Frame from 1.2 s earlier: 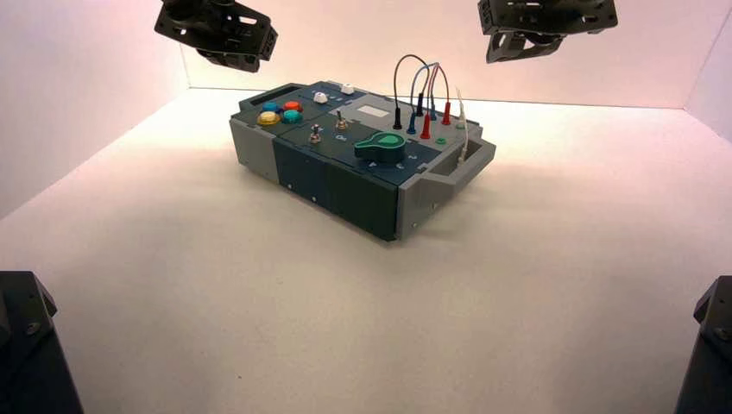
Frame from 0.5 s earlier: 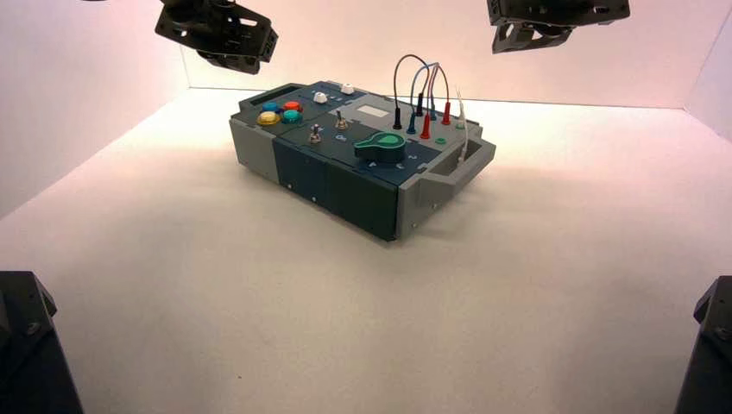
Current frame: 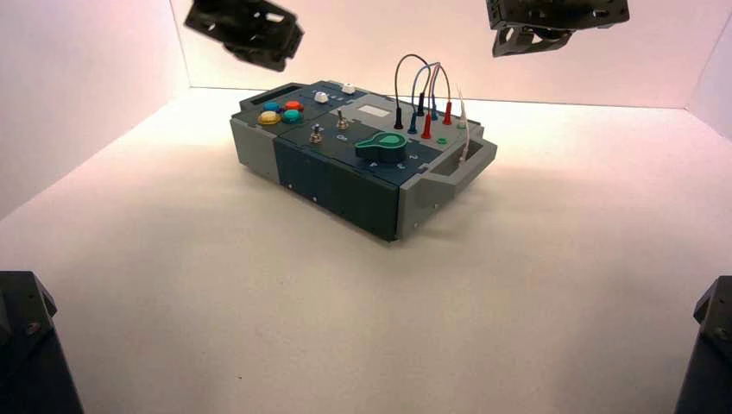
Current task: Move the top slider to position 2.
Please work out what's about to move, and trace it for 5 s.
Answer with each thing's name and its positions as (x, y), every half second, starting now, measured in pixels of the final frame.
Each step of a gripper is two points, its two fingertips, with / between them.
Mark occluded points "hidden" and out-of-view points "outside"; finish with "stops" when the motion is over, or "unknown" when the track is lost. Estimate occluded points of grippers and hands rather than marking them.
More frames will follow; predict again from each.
robot's left gripper: (270, 65)/(270, 66) (324, 61)/(324, 61) (340, 68)/(340, 68) (348, 67)/(348, 67) (351, 76)/(351, 76) (353, 77)/(353, 77) (348, 77)/(349, 77) (340, 76)/(341, 76) (336, 76)/(336, 76) stops

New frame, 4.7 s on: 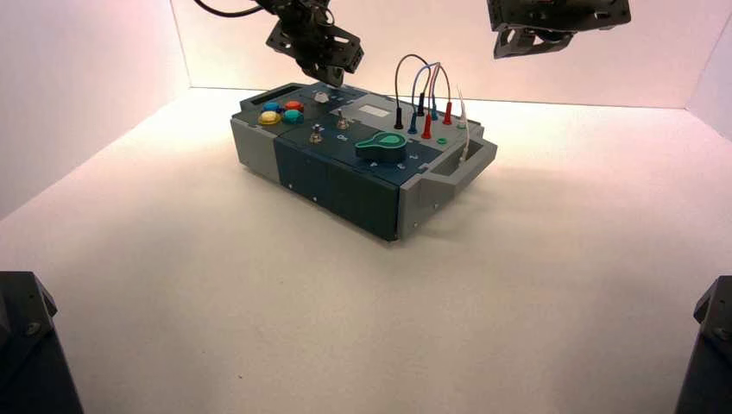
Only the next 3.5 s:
robot's left gripper: (333, 76)/(333, 76) (332, 76)/(332, 76) (346, 81)/(347, 81) (346, 61)/(346, 61) (307, 52)/(307, 52) (278, 48)/(278, 48) (262, 48)/(262, 48) (259, 45)/(259, 45)

